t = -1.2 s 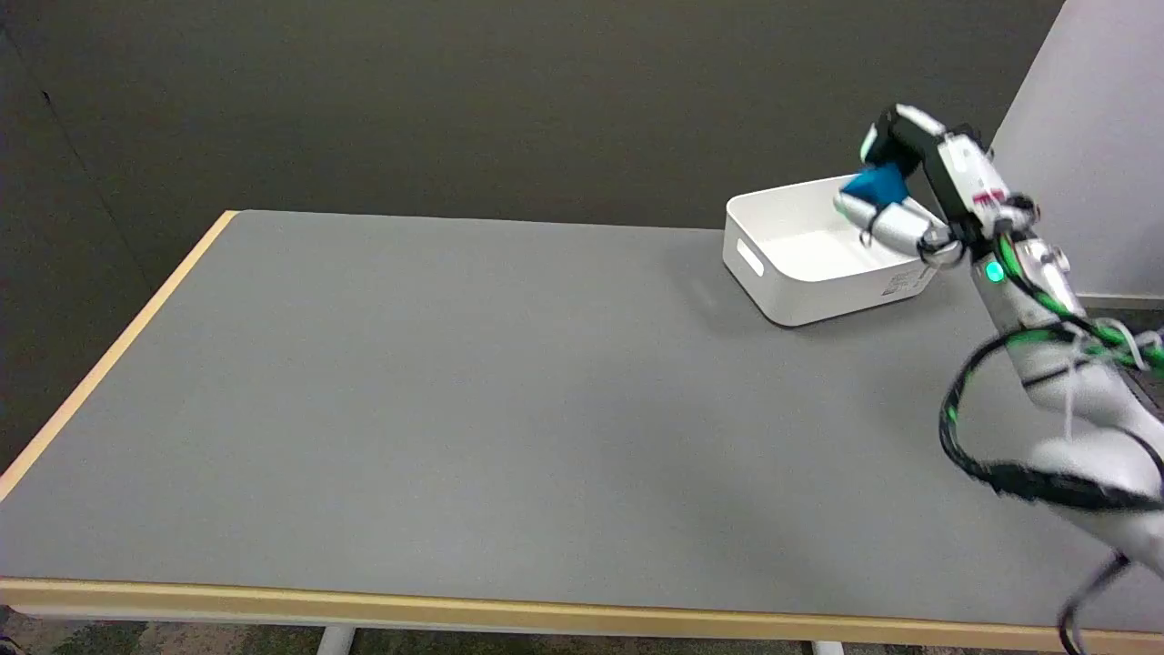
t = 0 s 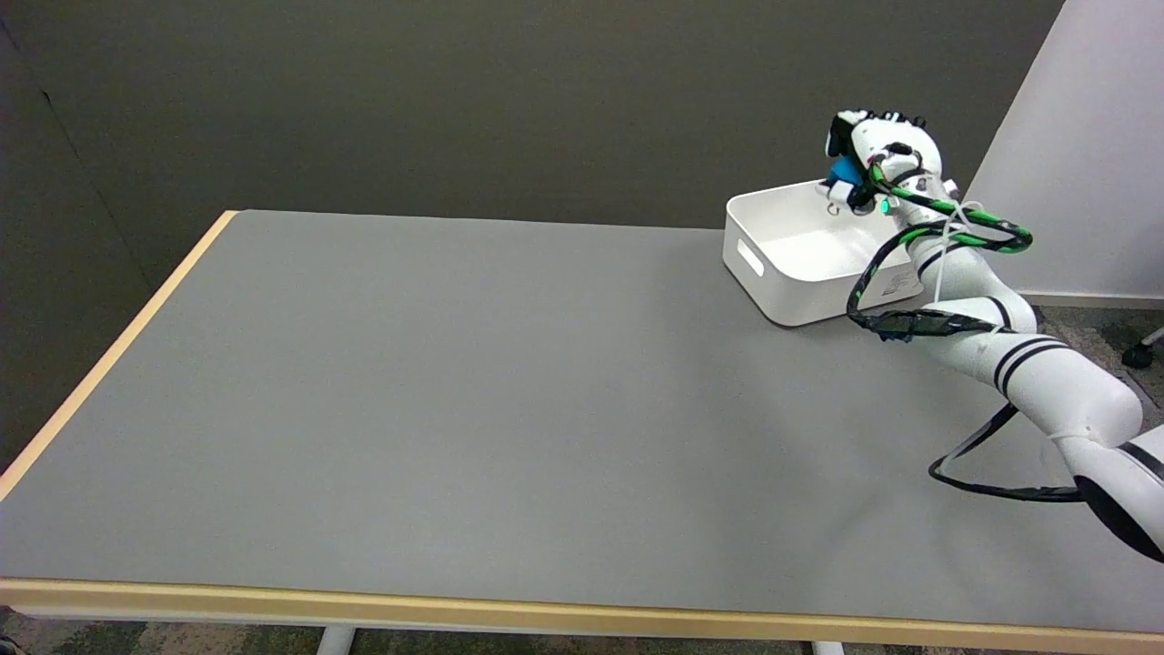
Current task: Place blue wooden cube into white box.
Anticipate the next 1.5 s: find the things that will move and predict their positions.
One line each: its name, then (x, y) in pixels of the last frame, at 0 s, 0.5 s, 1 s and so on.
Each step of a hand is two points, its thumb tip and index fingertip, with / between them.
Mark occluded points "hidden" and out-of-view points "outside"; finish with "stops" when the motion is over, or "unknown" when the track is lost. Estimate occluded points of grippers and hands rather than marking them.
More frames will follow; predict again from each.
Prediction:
blue wooden cube: (849, 175) (831, 275) (827, 284) (827, 284)
five-fingered robot hand: (824, 189)/(833, 155) (807, 221)/(832, 145) (807, 198)/(829, 143) (811, 169)/(806, 136)

